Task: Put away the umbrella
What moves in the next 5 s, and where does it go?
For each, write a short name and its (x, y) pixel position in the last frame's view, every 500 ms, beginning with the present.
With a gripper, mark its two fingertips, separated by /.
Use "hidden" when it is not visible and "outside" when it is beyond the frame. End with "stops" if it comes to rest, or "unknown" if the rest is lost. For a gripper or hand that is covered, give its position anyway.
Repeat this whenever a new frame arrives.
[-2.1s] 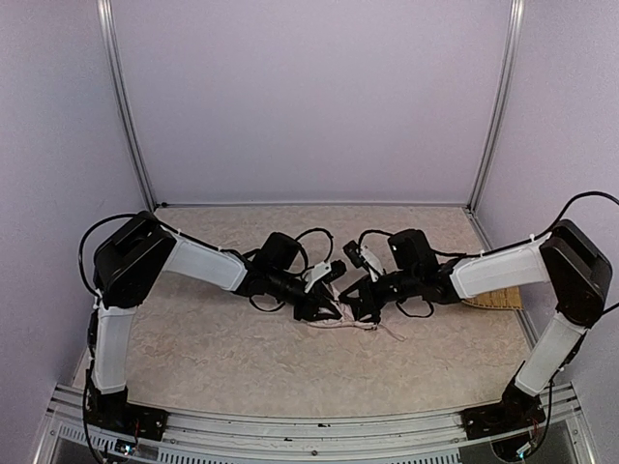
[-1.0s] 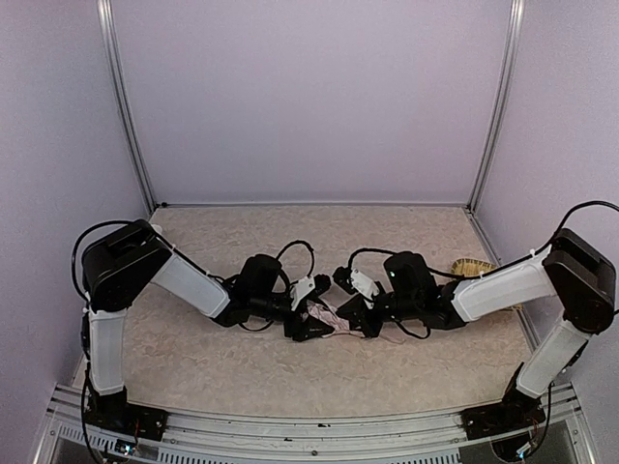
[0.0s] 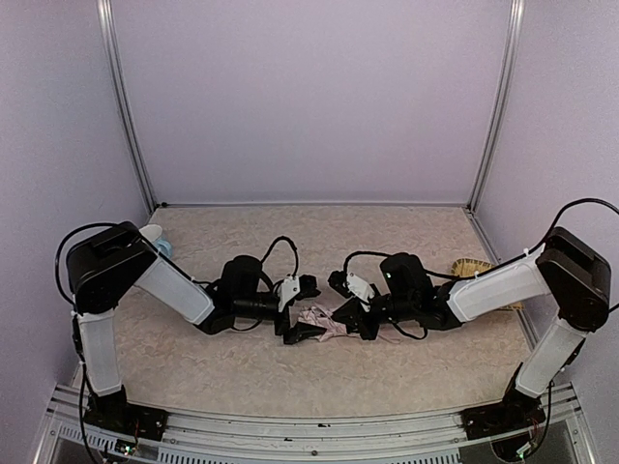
folded pink and black umbrella: (338, 323) (338, 322) (339, 320) (340, 320) (340, 320) (340, 319) (340, 313) (337, 307) (329, 299) (326, 291) (324, 284)
robot's left gripper: (319, 294)/(324, 330) (332, 315)/(332, 335) (332, 316)/(332, 328) (332, 316)/(332, 329) (333, 315)/(333, 328) (332, 315)/(333, 327) (333, 311)/(334, 322) (330, 303)/(332, 309) (320, 298)/(322, 300) (318, 292)/(321, 292) (313, 285)/(317, 286)
robot's right gripper: (333, 318)/(333, 318) (332, 318)/(332, 318) (333, 331)/(337, 319) (351, 334)/(354, 319) (357, 336)/(361, 335) (342, 337)/(351, 335) (343, 331)/(343, 331) (342, 316)/(342, 316) (333, 318)/(333, 318) (332, 311)/(332, 311) (342, 303)/(349, 300)

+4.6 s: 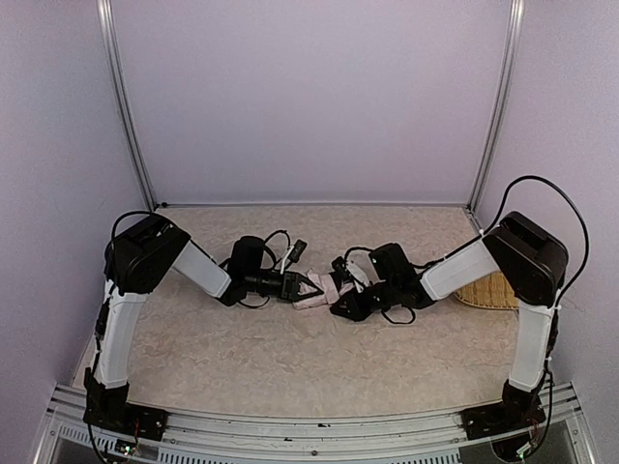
folded pink and black umbrella: (325, 289) (324, 281) (331, 291) (347, 318) (347, 319) (347, 313) (347, 306) (346, 299) stops
robot's left gripper: (317, 290)/(321, 291) (313, 285)/(317, 285) (323, 290)/(326, 297) (314, 301)/(317, 334) (295, 289)/(301, 321) (293, 287)/(300, 319) (321, 279)/(322, 322) (340, 281)/(332, 317) (330, 290)/(327, 307) (327, 296)/(326, 311) (328, 300)/(327, 314)
robot's right gripper: (333, 312)/(335, 311) (347, 309)/(355, 305) (342, 282)/(350, 275) (354, 284)/(362, 276) (336, 322)/(343, 300) (340, 321)/(348, 299) (338, 307)/(345, 291) (345, 289)/(347, 280) (365, 268)/(371, 263) (358, 305)/(360, 285) (349, 288)/(346, 271)

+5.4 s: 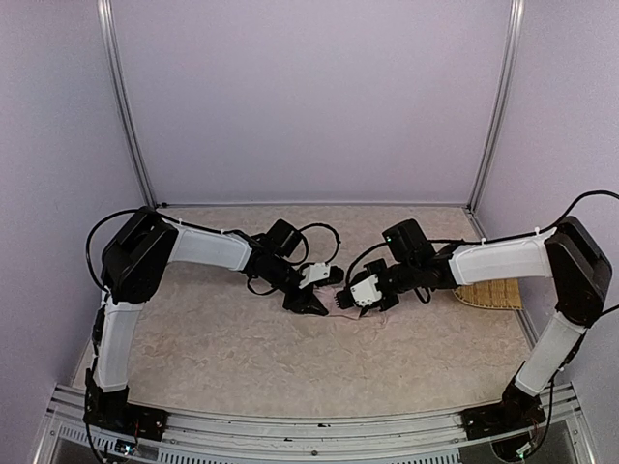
robot's left gripper: (328, 300)/(326, 314) (328, 301)/(326, 314) (328, 301)/(326, 313) (327, 301)/(326, 313) (328, 301)/(326, 313) (330, 301)/(328, 313) (335, 305)/(335, 314) (337, 308)/(337, 316) (336, 310)/(336, 318) (332, 307)/(332, 314) (328, 305)/(329, 312)
robot's right gripper: (351, 302)/(346, 289) (350, 297)/(347, 289) (348, 293)/(347, 289) (346, 284)/(346, 284) (344, 276)/(344, 276) (348, 272)/(348, 272) (340, 293)/(340, 293) (349, 299)/(349, 299) (351, 312)/(351, 312) (346, 311)/(346, 311) (359, 342)/(358, 335)

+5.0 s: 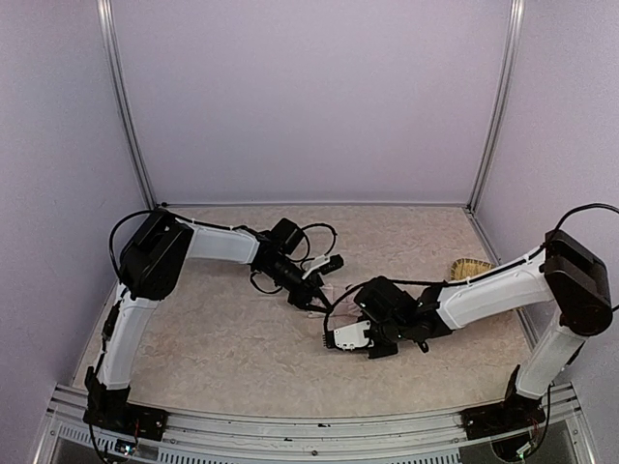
folded pink and black umbrella: (343, 302) (342, 301) (340, 301) (339, 301) (342, 299) (341, 303) (339, 307) (340, 306) (344, 301) (350, 291) (352, 282)
robot's left gripper: (329, 305)/(329, 312) (327, 302)/(327, 313) (318, 290)/(320, 317) (304, 280)/(306, 310) (316, 286)/(319, 300) (318, 266)/(324, 278) (326, 280)/(332, 293) (316, 289)/(323, 304) (334, 305)/(338, 321) (339, 297)/(345, 313) (346, 279)/(346, 293)
robot's right gripper: (359, 341)/(358, 334) (362, 279)/(369, 265) (374, 260)/(384, 251) (367, 282)/(379, 265) (357, 307)/(366, 292) (348, 311)/(354, 306) (345, 331)/(351, 327) (366, 317)/(375, 311) (357, 310)/(368, 305) (352, 281)/(363, 275) (385, 265)/(399, 258)

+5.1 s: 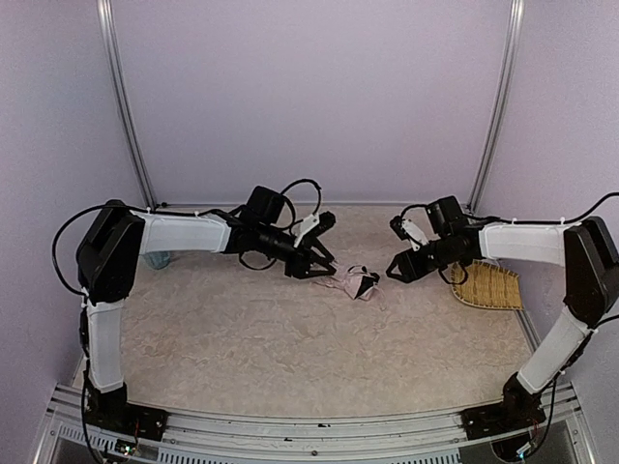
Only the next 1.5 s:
robot's left gripper: (332, 261)/(334, 272) (311, 259)/(319, 267) (312, 269)/(320, 278) (280, 232)/(305, 255)
robot's right gripper: (387, 274)/(401, 267) (367, 301)/(380, 297) (369, 290)/(383, 286) (405, 236)/(434, 222)

